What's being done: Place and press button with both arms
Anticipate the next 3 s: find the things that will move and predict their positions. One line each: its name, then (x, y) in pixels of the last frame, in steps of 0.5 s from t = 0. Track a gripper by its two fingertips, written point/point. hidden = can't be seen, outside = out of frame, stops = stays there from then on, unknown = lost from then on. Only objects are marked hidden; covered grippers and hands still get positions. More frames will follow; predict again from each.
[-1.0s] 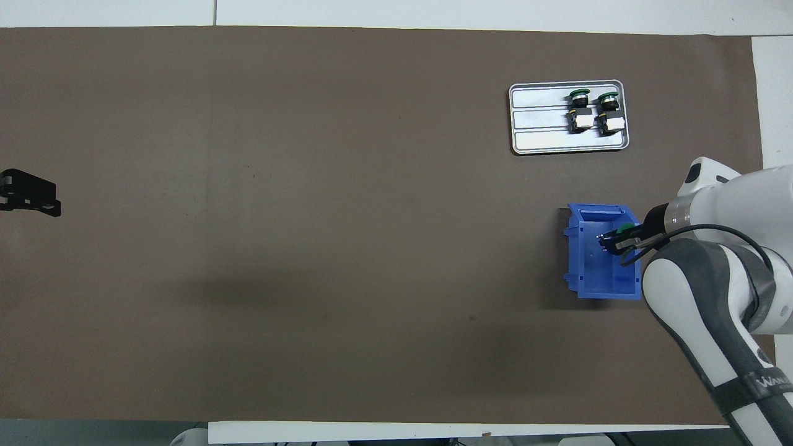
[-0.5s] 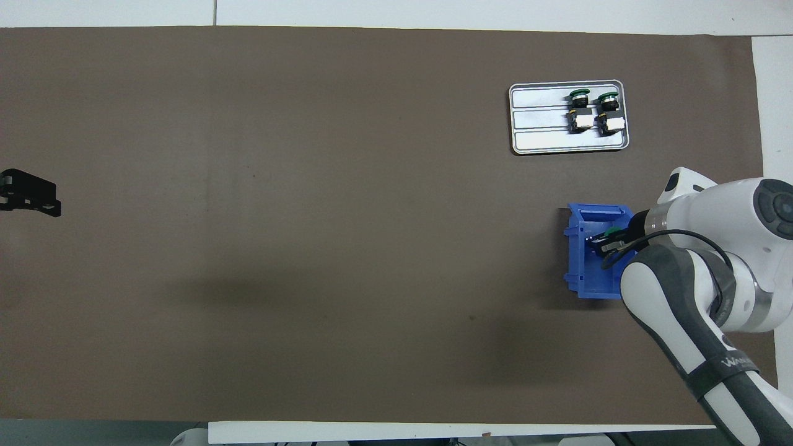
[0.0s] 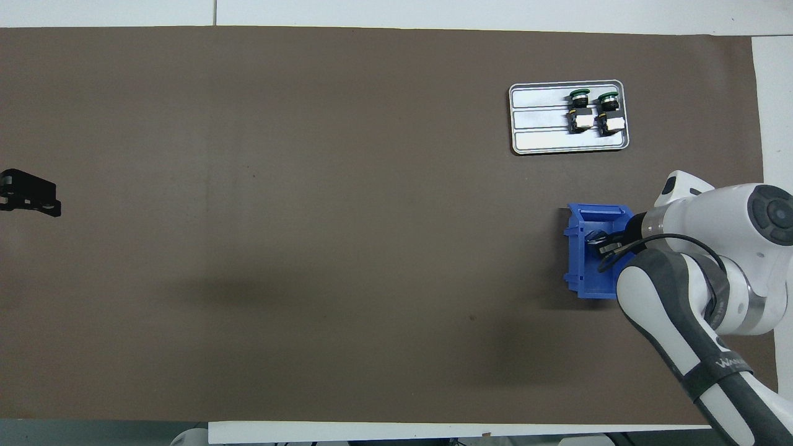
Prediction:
robot's right gripper: (612, 239)/(590, 247) (613, 237)/(591, 246) (650, 210)/(610, 227) (745, 182)/(681, 196) (788, 183)/(720, 190) (777, 182)/(707, 187) unknown

